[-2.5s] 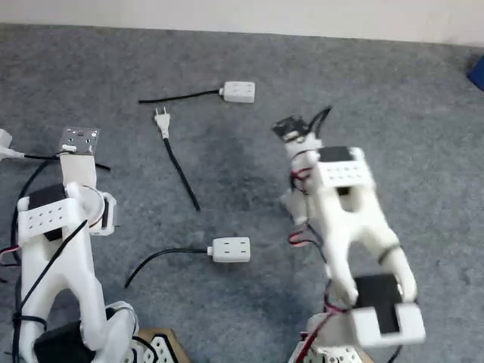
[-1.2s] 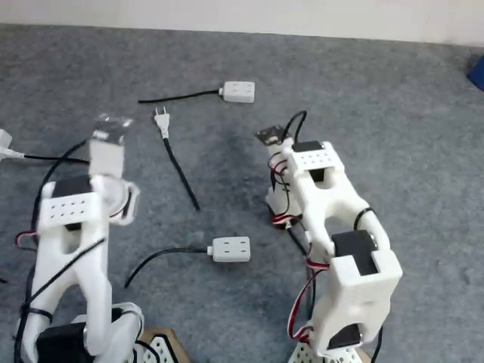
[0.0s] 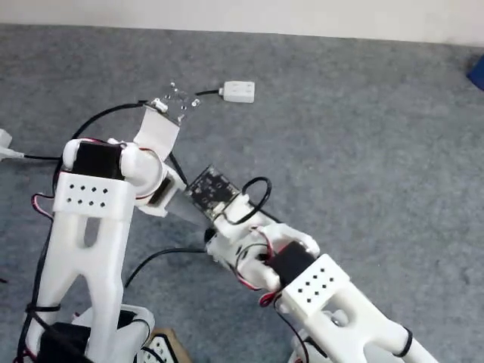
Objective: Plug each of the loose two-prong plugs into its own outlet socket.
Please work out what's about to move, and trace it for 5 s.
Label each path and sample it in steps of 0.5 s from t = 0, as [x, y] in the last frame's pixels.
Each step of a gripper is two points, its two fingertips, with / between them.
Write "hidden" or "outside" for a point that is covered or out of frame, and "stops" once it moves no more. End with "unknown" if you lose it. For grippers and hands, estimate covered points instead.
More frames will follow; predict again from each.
white two-prong plug with black cord: hidden [195, 236] [212, 269] hidden hidden hidden hidden hidden hidden [236, 271] [236, 271]
left gripper: [140, 195]/[209, 225] [129, 207]/[144, 213] [127, 207]/[145, 213] [111, 203]/[148, 207] [94, 198]/[152, 200] [83, 195]/[152, 196] [83, 195]/[151, 196] [82, 196]/[150, 196] [78, 198]/[145, 197] stops
right gripper: [215, 247]/[224, 237] [198, 244]/[206, 234] [206, 263]/[213, 253] [212, 266]/[219, 255] [217, 269]/[224, 258] [219, 271]/[225, 260] [214, 273]/[220, 263] [213, 275]/[218, 264] [215, 270]/[220, 259] [216, 266]/[222, 256] [218, 266]/[224, 256]

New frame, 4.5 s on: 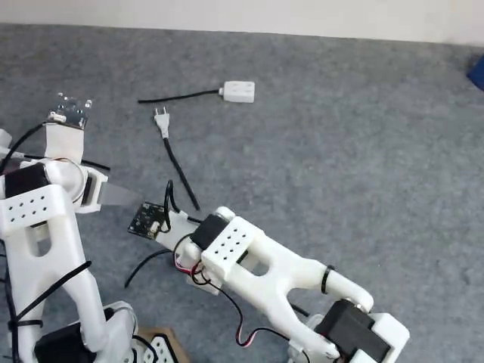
white outlet socket with black cord: [225, 249] [225, 249] [225, 249] [225, 247] [225, 243] [225, 237] stops
white two-prong plug with black cord: [236, 271] [236, 271] [236, 268] [236, 266] [236, 264] [238, 264] [239, 269] [231, 254] [234, 241] [247, 238] [251, 237]
left gripper: [76, 199]/[142, 198] [76, 199]/[142, 198] [73, 199]/[141, 199] [73, 199]/[141, 199] [73, 199]/[141, 199] [73, 200]/[140, 200] [72, 205]/[139, 205] [84, 206]/[151, 215] [114, 205]/[181, 220] [149, 203]/[218, 220] [170, 204]/[240, 221]
right gripper: [216, 266]/[222, 256] [218, 266]/[224, 256] [219, 264]/[225, 253] [220, 262]/[226, 251] [221, 261]/[227, 251] [223, 261]/[229, 251] [225, 267]/[231, 256] [225, 257]/[231, 246] [230, 246]/[238, 235] [241, 241]/[250, 232] [245, 241]/[254, 232]

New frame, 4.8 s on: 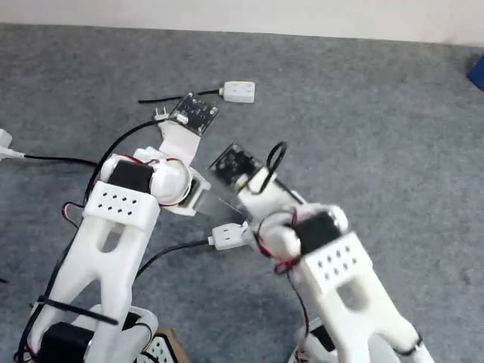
white two-prong plug with black cord: [256, 236] [244, 239] [233, 243] [233, 242] [257, 230] [251, 230] [245, 230] stops
left gripper: [171, 203]/[240, 219] [169, 206]/[239, 224] [166, 209]/[237, 228] [165, 212]/[234, 231] [142, 204]/[211, 211] [139, 206]/[208, 211] stops
right gripper: [248, 239]/[257, 230] [240, 244]/[249, 234] [233, 248]/[241, 238] [232, 247]/[240, 237] [250, 232]/[259, 224] [244, 231]/[254, 224] [239, 230]/[250, 224] stops

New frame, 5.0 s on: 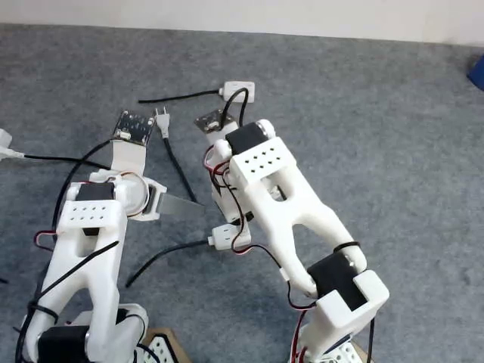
white outlet socket with black cord: [225, 237] [225, 239] [225, 239] [227, 241] [229, 244] [240, 237] [250, 230] stops
white two-prong plug with black cord: [244, 230] [243, 229] [244, 230] [246, 231] [248, 233] [259, 225] [271, 217] [272, 212] [272, 213] hidden hidden
left gripper: [136, 207]/[205, 210] [136, 207]/[205, 210] [136, 207]/[205, 210] [135, 212]/[203, 217] [135, 217]/[201, 225] [133, 226]/[202, 239] [125, 237]/[196, 250] [107, 240]/[176, 240] [159, 214]/[216, 240] [221, 215]/[255, 258] [244, 218]/[262, 257]
right gripper: [237, 230]/[249, 224] [237, 230]/[248, 224] [237, 231]/[248, 225] [239, 234]/[251, 228] [242, 236]/[254, 230] [254, 230]/[268, 224] [287, 217]/[304, 212] [366, 197]/[387, 201] [343, 236]/[364, 240] [358, 266]/[375, 273] [364, 280]/[379, 287]

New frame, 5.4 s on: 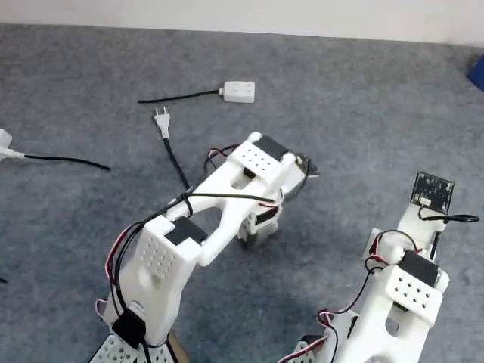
white outlet socket with black cord: [247, 228] [205, 198] [150, 160] hidden hidden hidden hidden hidden hidden hidden hidden
left gripper: [242, 221]/[251, 245] [201, 191]/[213, 207] [145, 151]/[163, 159] outside outside [76, 121]/[95, 121] [113, 113]/[131, 116] [151, 109]/[166, 116] [172, 113]/[187, 124] [194, 117]/[207, 132] [192, 111]/[204, 126]
right gripper: [363, 281]/[378, 288] [362, 281]/[377, 288] [359, 279]/[374, 286] [358, 279]/[373, 284] [356, 279]/[371, 284] [356, 279]/[371, 284] [354, 280]/[369, 285] stops

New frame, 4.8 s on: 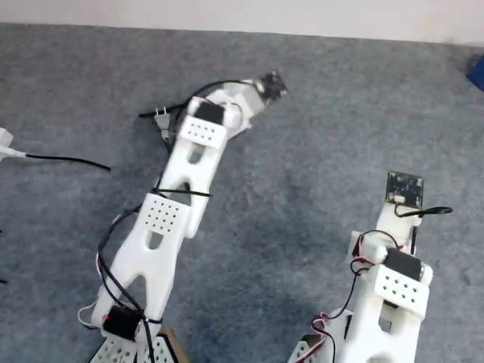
white outlet socket with black cord: [231, 92] [231, 90] [231, 90] [231, 90] [222, 88] [233, 100] [225, 158] [230, 211] stops
white two-prong plug with black cord: [170, 149] [170, 149] [170, 149] [170, 149] [170, 149] [194, 151] [191, 152] [196, 147] [196, 146] [196, 143] [194, 129]
left gripper: [201, 115]/[212, 130] [178, 106]/[194, 121] [150, 110]/[169, 121] [150, 117]/[168, 129] [157, 118]/[168, 127] [171, 113]/[181, 123] [178, 132]/[197, 149] [165, 154]/[184, 169] [163, 152]/[182, 162] [162, 147]/[180, 151] [161, 127]/[179, 127]
right gripper: [352, 280]/[368, 285] [347, 279]/[362, 283] [346, 281]/[361, 284] [346, 281]/[361, 284] [346, 281]/[361, 284] [345, 281]/[360, 284] [345, 281]/[360, 285] [343, 281]/[358, 284] [334, 280]/[349, 281] [327, 280]/[342, 279] [327, 280]/[342, 279]

